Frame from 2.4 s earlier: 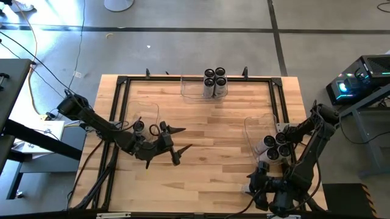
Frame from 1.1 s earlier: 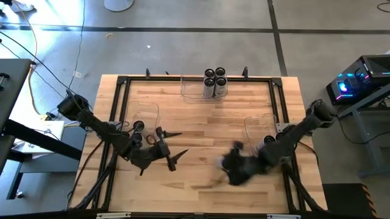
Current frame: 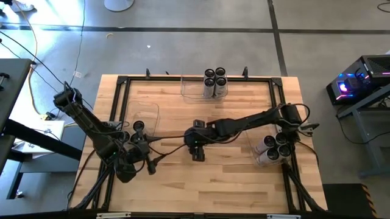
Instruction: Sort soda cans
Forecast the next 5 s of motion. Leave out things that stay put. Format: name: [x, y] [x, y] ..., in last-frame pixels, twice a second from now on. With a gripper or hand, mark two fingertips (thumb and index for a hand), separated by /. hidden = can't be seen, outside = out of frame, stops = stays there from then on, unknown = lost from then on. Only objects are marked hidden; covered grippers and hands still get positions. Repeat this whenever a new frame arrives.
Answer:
silver can with black top: hidden hidden [186, 148] [186, 148] [186, 148] [186, 148] [186, 148] [186, 148] [182, 144] [161, 127] [140, 109]
robot's left gripper: [163, 138]/[168, 153] [163, 138]/[168, 153] [163, 139]/[168, 154] [163, 139]/[168, 154] [163, 139]/[168, 154] [164, 138]/[170, 153] [182, 140]/[187, 154] [189, 141]/[191, 156] [189, 143]/[191, 154] [177, 121]/[181, 132] [132, 91]/[141, 98]
robot's right gripper: [189, 150]/[190, 139] [188, 155]/[188, 143] [187, 156]/[186, 144] [186, 155]/[186, 143] [183, 155]/[183, 143] [186, 142]/[187, 128] [218, 143]/[221, 131] [220, 147]/[223, 135] stops

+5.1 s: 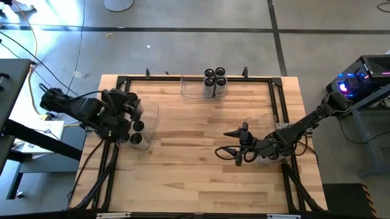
silver can with black top: [135, 105] [135, 112] [135, 118] [136, 123] [136, 126] [136, 128] stops
robot's left gripper: [130, 93]/[139, 98] [128, 105]/[137, 109] [128, 113]/[137, 116] [130, 114]/[140, 118] [131, 118]/[141, 122] [131, 120]/[140, 124] [131, 119]/[141, 125] [131, 116]/[140, 123] [158, 117]/[163, 127] [168, 99]/[174, 106] [158, 97]/[164, 104]
robot's right gripper: [220, 147]/[223, 135] [220, 147]/[223, 135] [220, 147]/[223, 135] [220, 147]/[223, 135] [220, 147]/[223, 135] [220, 147]/[223, 135] [220, 147]/[223, 135] [220, 147]/[223, 135] [218, 147]/[219, 134] [219, 123]/[219, 111] [224, 107]/[224, 97]

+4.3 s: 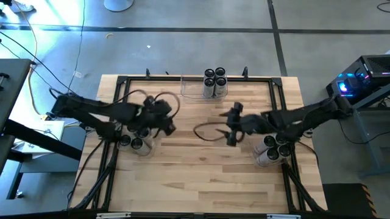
silver can with black top: [209, 80] [209, 80] [209, 80] [209, 80] [208, 80] [213, 89] [212, 98] stops
silver can with black top: [219, 78] [219, 78] [219, 78] [219, 78] [219, 79] [224, 91] [222, 101] stops
silver can with black top: [208, 88] [208, 88] [208, 88] [208, 88] [208, 89] [208, 98] [206, 106] stops
silver can with black top: [220, 87] [220, 87] [220, 87] [220, 87] [219, 88] hidden hidden [217, 110] stops
clear plastic bin: [204, 87] [204, 87] [204, 87] [204, 87] [203, 88] [205, 94] [204, 102] stops
robot's left gripper: [168, 107]/[174, 115] [162, 95]/[169, 101] [158, 101]/[164, 108] [156, 103]/[162, 110] [156, 103]/[163, 110] [156, 103]/[163, 110] [156, 103]/[163, 110] [156, 103]/[163, 110] [167, 133]/[167, 143] [138, 175]/[139, 180] [131, 175]/[131, 176]
robot's right gripper: [216, 130]/[218, 117] [224, 109]/[224, 98] [222, 105]/[222, 98] [223, 97]/[223, 91] [222, 103]/[222, 97] [219, 118]/[219, 112] [216, 125]/[216, 120] [218, 124]/[217, 118] [215, 124]/[214, 117] [214, 155]/[212, 147] [214, 155]/[212, 148]

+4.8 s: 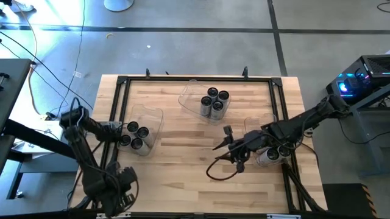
silver can with black top: [136, 131] [137, 128] [139, 124] [143, 115] stops
silver can with black top: [146, 136] [147, 133] [149, 128] [154, 118] [154, 117] stops
silver can with black top: [140, 147] [142, 144] [144, 139] [151, 128] [152, 126] stops
silver can with black top: [129, 144] [130, 140] [133, 135] [139, 126] stops
silver can with black top: [212, 98] [212, 98] [212, 98] [212, 98] [212, 98] [212, 98] [213, 101] [216, 107] [216, 108] stops
silver can with black top: [222, 101] [222, 101] [222, 101] [222, 101] [222, 101] [222, 101] [223, 105] [224, 113] [224, 114] [224, 114] [222, 117]
silver can with black top: [206, 106] [206, 106] [206, 106] [206, 106] [206, 106] [206, 106] [206, 109] [206, 114] [206, 114] stops
silver can with black top: [217, 110] [217, 110] [217, 110] [217, 110] [217, 110] [217, 110] [216, 114] [213, 122] [213, 123] [213, 123] [210, 125]
clear plastic bin: [142, 130] [143, 127] [145, 123] [148, 114] stops
clear plastic bin: [204, 102] [204, 102] [204, 102] [204, 102] [204, 102] [204, 102] [205, 104] [207, 108] stops
human hand: outside outside outside outside outside outside outside outside outside [292, 34]/[287, 37] [314, 69]/[308, 71]
robot's left gripper: [130, 182]/[131, 184] [136, 163]/[136, 163] [143, 148]/[143, 148] [152, 136]/[152, 136] [150, 144]/[150, 144] [145, 147]/[145, 147] [140, 147]/[140, 147] [141, 146]/[141, 146] [138, 148]/[138, 148] [139, 148]/[139, 148] [150, 149]/[150, 149]
robot's right gripper: [215, 157]/[212, 150] [214, 155]/[212, 148] [214, 155]/[212, 148] [214, 155]/[212, 148] [215, 153]/[213, 146] [225, 123]/[224, 114] [225, 126]/[223, 116] [217, 144]/[214, 134] [222, 136]/[221, 126] [240, 106]/[241, 104] [230, 111]/[230, 111]

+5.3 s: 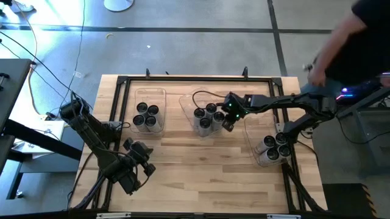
silver can with black top: [210, 113] [196, 118] [188, 119] [188, 119] [188, 119] [188, 118] stops
silver can with black top: [218, 121] [201, 127] [191, 128] [191, 128] [191, 128] [190, 127] stops
silver can with black top: [199, 118] [184, 119] [176, 119] [176, 118] [176, 118] [175, 117] stops
silver can with black top: [205, 127] [185, 129] [176, 128] [176, 128] [176, 128] [175, 127] stops
clear plastic bin: [202, 113] [190, 116] [183, 116] [183, 115] [182, 115] [182, 114] stops
human hand: [323, 85]/[316, 86] [341, 151]/[333, 150] [352, 181]/[346, 179] outside outside outside outside outside outside outside outside
robot's left gripper: [153, 149]/[153, 149] [153, 148]/[153, 148] [153, 148]/[153, 148] [155, 147]/[155, 147] [162, 146]/[162, 146] [162, 148]/[162, 148] stops
robot's right gripper: [224, 121]/[224, 120] [207, 131]/[207, 131] [199, 127]/[199, 127] [208, 129]/[208, 129] [192, 147]/[192, 147] [182, 143]/[182, 143] [180, 139]/[180, 139] [198, 149]/[198, 149] [249, 180]/[249, 172] [263, 178]/[264, 172] [260, 167]/[260, 162]

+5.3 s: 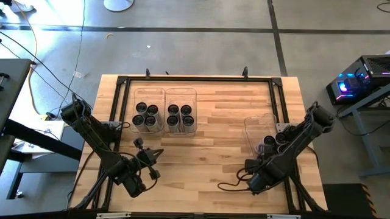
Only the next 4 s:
silver can with black top: [264, 145] [263, 144] [246, 134] [228, 125] [220, 120] [216, 117] [214, 116] [214, 116] [210, 115]
silver can with black top: [277, 142] [275, 141] [257, 131] [238, 122] [231, 118] [227, 116] [225, 115] [225, 115] [222, 116]
silver can with black top: [268, 156] hidden hidden hidden hidden [215, 127] [215, 127] [215, 127] [211, 125]
silver can with black top: [280, 153] hidden hidden hidden hidden [228, 125] [228, 125] [228, 125] [223, 126]
clear plastic bin: [265, 140] [264, 139] [246, 130] [229, 122] [222, 118] [219, 115] [217, 114] stops
robot's left gripper: [163, 150]/[163, 150] [163, 150]/[163, 150] [163, 150]/[163, 150] [163, 150]/[163, 150] [163, 150]/[163, 150] [163, 150]/[163, 150] [163, 150]/[163, 150] [165, 146]/[165, 146] [167, 141]/[167, 142]
robot's right gripper: [261, 167]/[261, 162] [259, 165]/[259, 165] [242, 156]/[242, 156] [224, 146]/[224, 146] [210, 138]/[210, 137] [201, 138]/[202, 133] [234, 155]/[234, 150] [241, 136]/[241, 136] [230, 135]/[230, 135]

